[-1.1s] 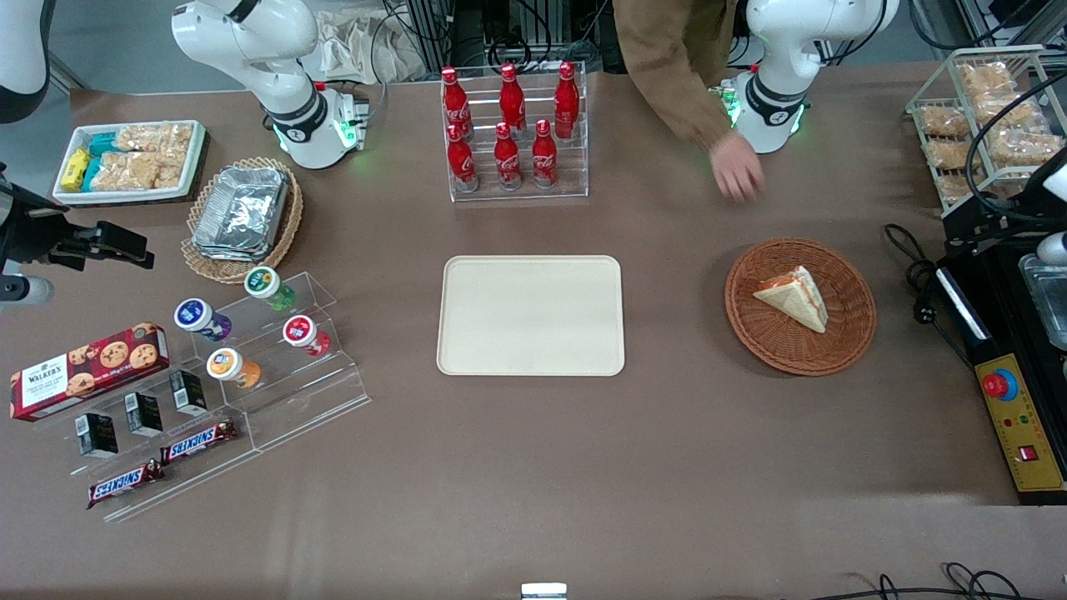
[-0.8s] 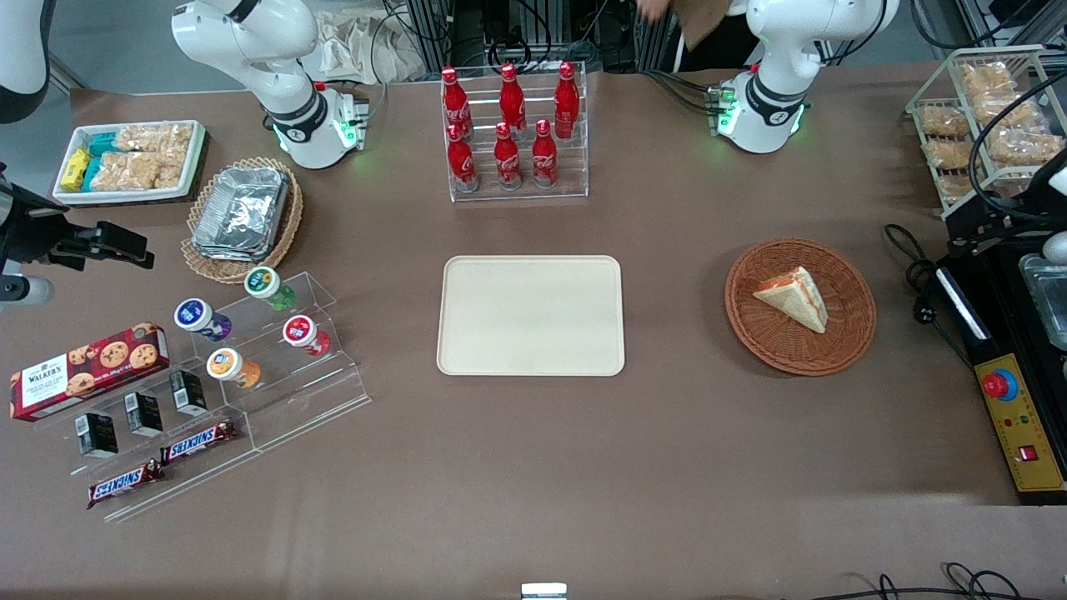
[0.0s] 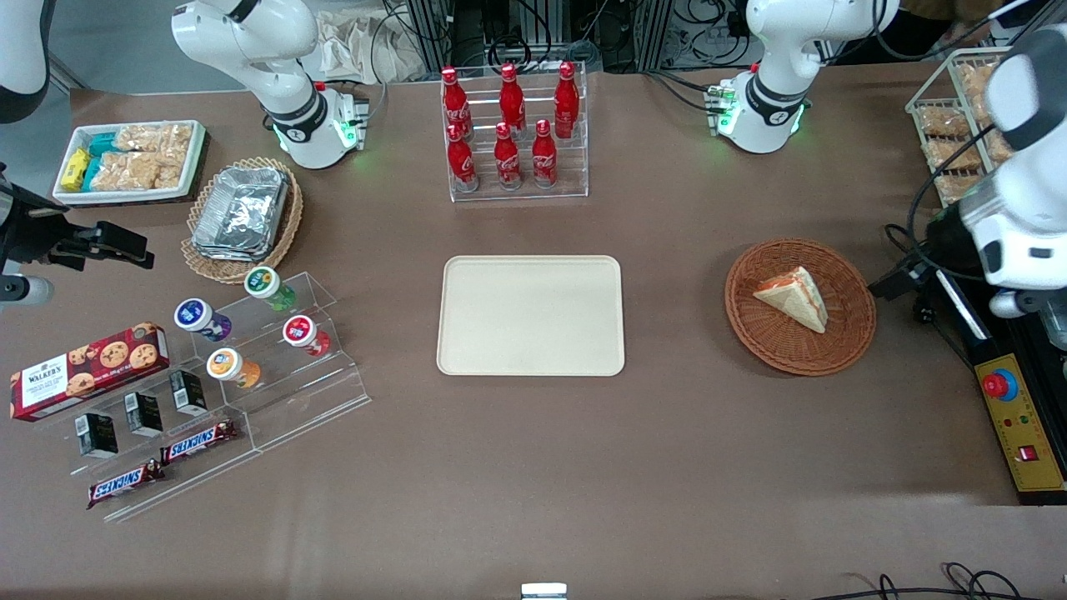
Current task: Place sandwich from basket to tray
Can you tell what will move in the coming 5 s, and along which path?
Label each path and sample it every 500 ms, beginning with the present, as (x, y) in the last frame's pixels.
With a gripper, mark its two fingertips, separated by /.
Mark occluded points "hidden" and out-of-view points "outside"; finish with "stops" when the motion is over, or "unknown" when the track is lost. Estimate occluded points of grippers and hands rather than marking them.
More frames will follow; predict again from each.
triangular sandwich: (795, 297) (795, 297) (795, 297) (795, 297) (796, 300) (797, 304) (788, 302) (764, 290) (740, 278) hidden hidden
gripper: (876, 293)/(914, 257) (818, 309)/(839, 269) (804, 312)/(821, 273) (794, 303)/(810, 266) (791, 307)/(806, 271) (790, 305)/(798, 287) (803, 307)/(808, 297) (867, 272)/(878, 264) (774, 244)/(789, 239) (624, 262)/(638, 261) (607, 308)/(618, 307)

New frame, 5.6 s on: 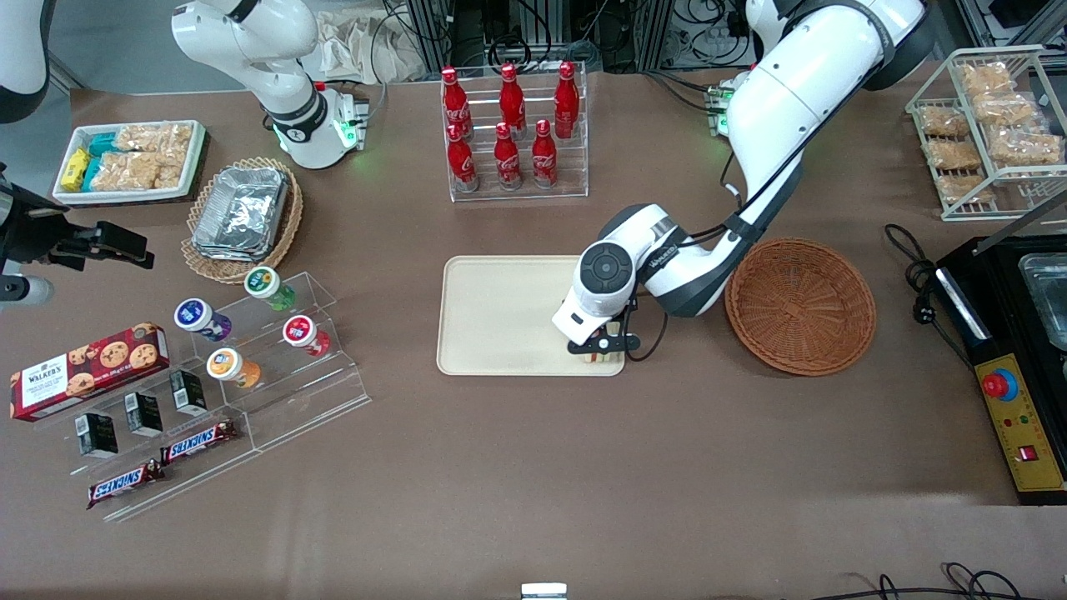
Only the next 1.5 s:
gripper: (589, 314)/(605, 313) (577, 319)/(621, 315) (645, 297)/(701, 289) (788, 254)/(855, 243)

